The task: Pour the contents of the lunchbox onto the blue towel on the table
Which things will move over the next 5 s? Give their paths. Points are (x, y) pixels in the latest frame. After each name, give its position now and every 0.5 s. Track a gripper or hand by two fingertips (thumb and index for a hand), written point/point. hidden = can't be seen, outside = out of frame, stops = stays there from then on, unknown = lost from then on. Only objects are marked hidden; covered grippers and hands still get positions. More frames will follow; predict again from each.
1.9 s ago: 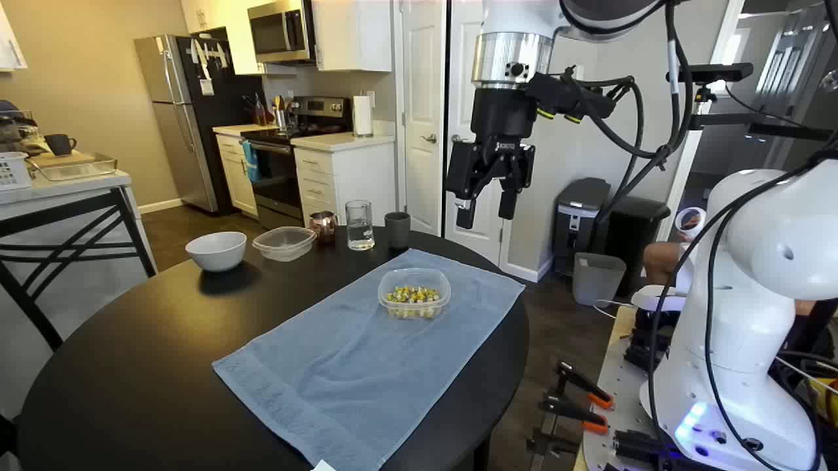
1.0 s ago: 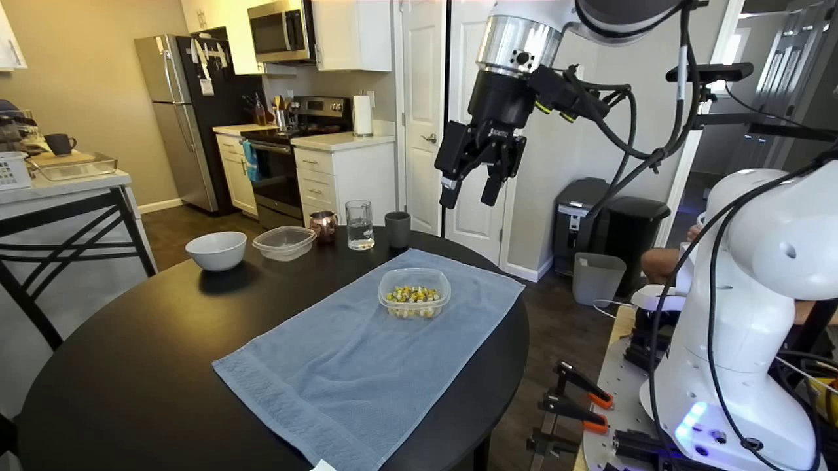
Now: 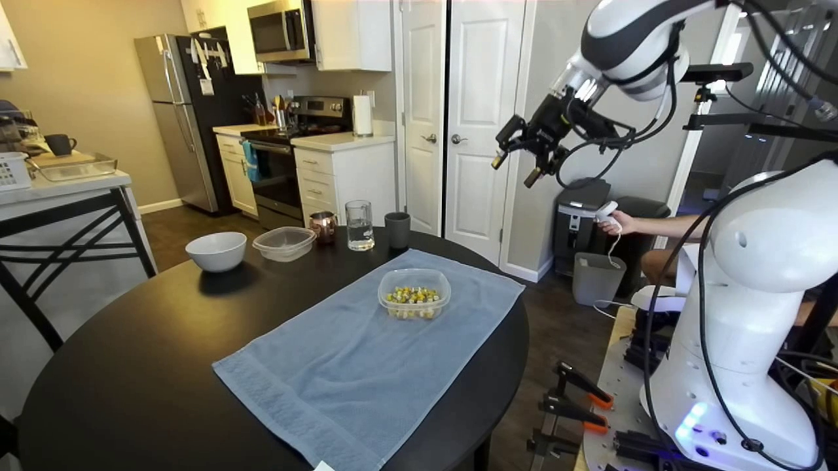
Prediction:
human hand: (611, 213)/(600, 222) (675, 217)/(665, 224) outside (673, 233)/(661, 229) (656, 260)/(645, 263) (659, 251)/(648, 257) outside (682, 238)/(674, 238) (677, 245)/(669, 245) outside outside
gripper: (524, 184)/(494, 168) (543, 203)/(516, 186) (543, 203)/(516, 186) (537, 178)/(510, 159) (532, 199)/(503, 187) (520, 223)/(492, 215) (515, 220)/(487, 212) (494, 218)/(469, 212) (448, 235)/(428, 227) (429, 242)/(414, 226) (428, 250)/(415, 233)

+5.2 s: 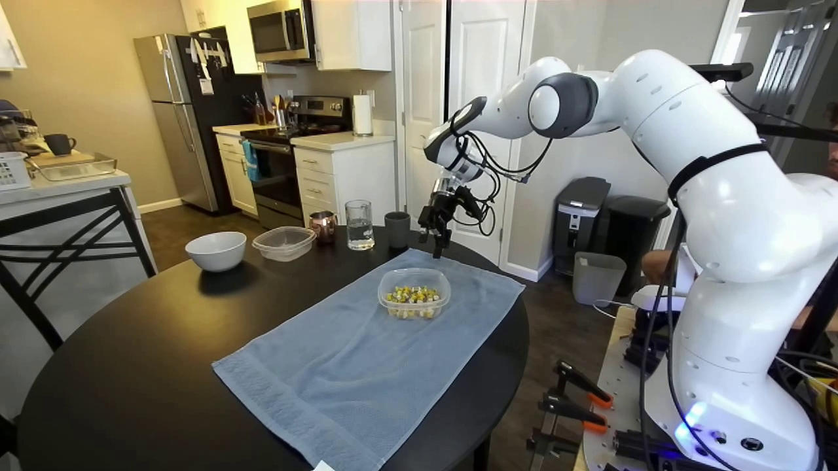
gripper: (437, 258)/(423, 244) (437, 260)/(424, 249) (434, 260)/(422, 250) (429, 267)/(420, 252) (431, 272)/(425, 254) (437, 270)/(431, 251) (438, 271)/(432, 252) (429, 285)/(422, 269) (416, 283)/(411, 266) (404, 280)/(402, 260) (409, 269)/(410, 245)

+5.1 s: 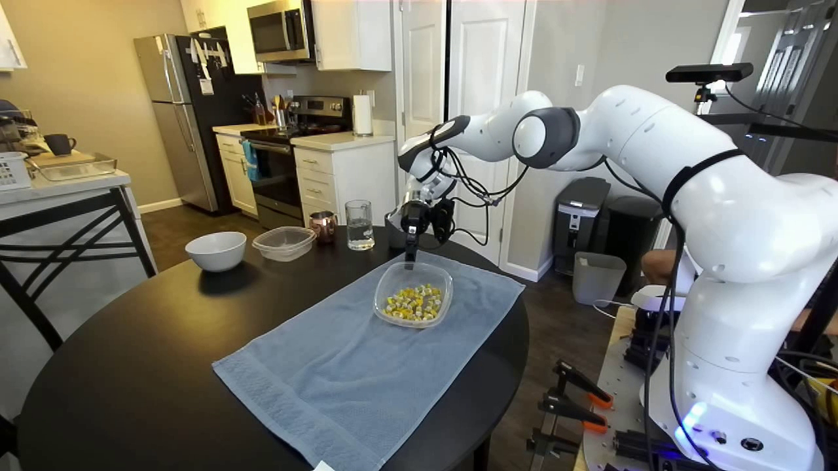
clear plastic lunchbox: (414, 294) (414, 299) (415, 304) (417, 304) (419, 301) (418, 291) (421, 281) (427, 275) (432, 275) stops
pile of yellow and white candies: (414, 304) (414, 308) (416, 313) (418, 314) (417, 313) (416, 303) (418, 291) (423, 287) (430, 284) stops
gripper: (410, 268)/(411, 243) (414, 271)/(415, 246) (417, 275)/(417, 261) (421, 272)/(421, 269) (423, 272)/(423, 269) (421, 257)/(421, 254) (423, 247)/(423, 244) (430, 235)/(430, 233) (433, 223)/(433, 221) (435, 228)/(434, 225) (468, 240)/(462, 232)

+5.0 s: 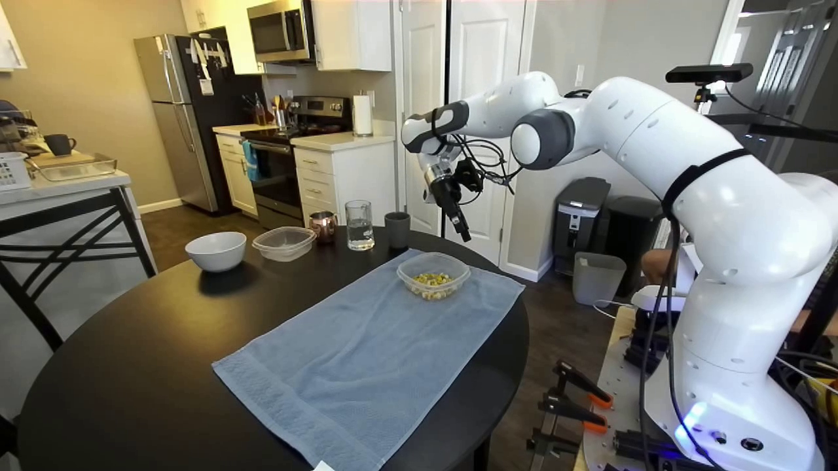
gripper: (468, 240)/(462, 232) (486, 257)/(471, 252) (479, 245)/(464, 246) (459, 260)/(442, 254) (448, 264)/(433, 254) (434, 260)/(422, 250) (423, 260)/(413, 248) (429, 261)/(423, 243) (435, 262)/(431, 248) (436, 261)/(435, 257) (436, 261)/(435, 258)

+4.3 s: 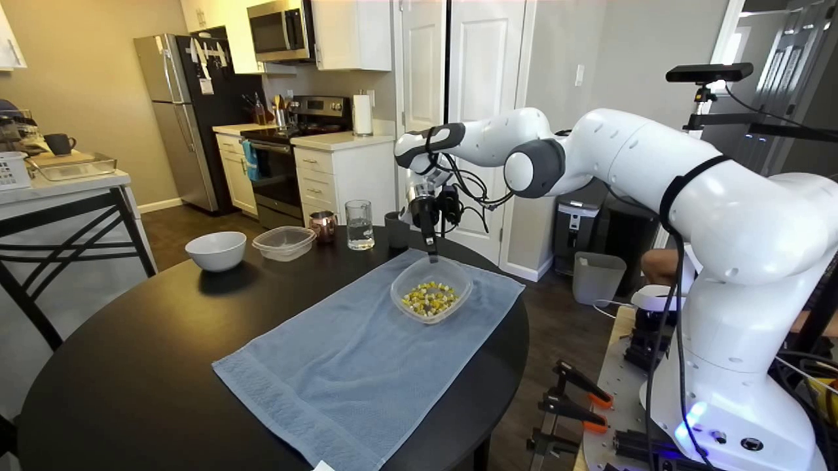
clear plastic lunchbox: (431, 289) (427, 281) (422, 273) (419, 266) (422, 263) (418, 254) (405, 248) (392, 243) (382, 241) (378, 238) (383, 234)
pile of yellow and white candies: (428, 298) (424, 291) (420, 283) (417, 276) (421, 274) (416, 265) (404, 261) (391, 256) (383, 270) (381, 290) (381, 289)
gripper: (436, 262)/(433, 253) (437, 261)/(436, 258) (433, 255)/(433, 253) (425, 233)/(425, 231) (421, 230)/(421, 229) (414, 219)/(414, 219) (408, 209)/(408, 210) (389, 204)/(390, 206) (371, 210)/(372, 211) (370, 212)/(371, 215) (366, 203)/(368, 206)

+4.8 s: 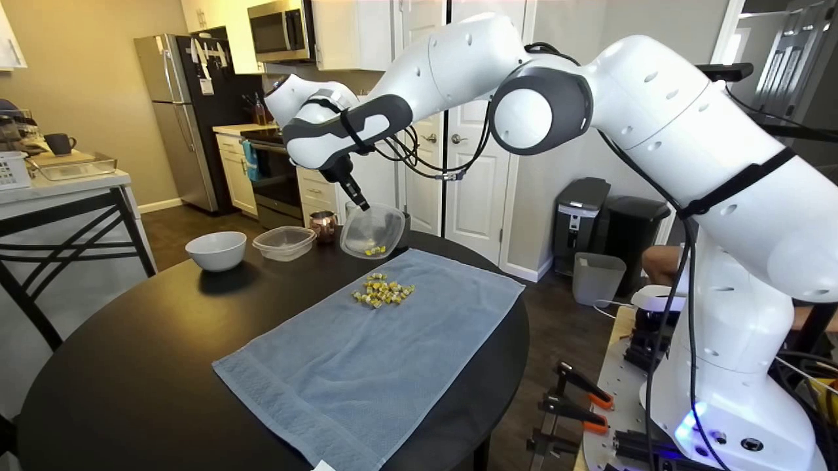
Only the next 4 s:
clear plastic lunchbox: (373, 232) (398, 238) (422, 244) (445, 251) (442, 260) (439, 270) (437, 278) stops
gripper: (365, 205)/(367, 207) (375, 207)/(377, 209) (403, 217)/(404, 219) (442, 218)/(443, 219) (444, 218)/(445, 217) (441, 221)/(441, 219) (435, 237)/(436, 230) (433, 234)/(433, 220) (434, 232)/(435, 213)

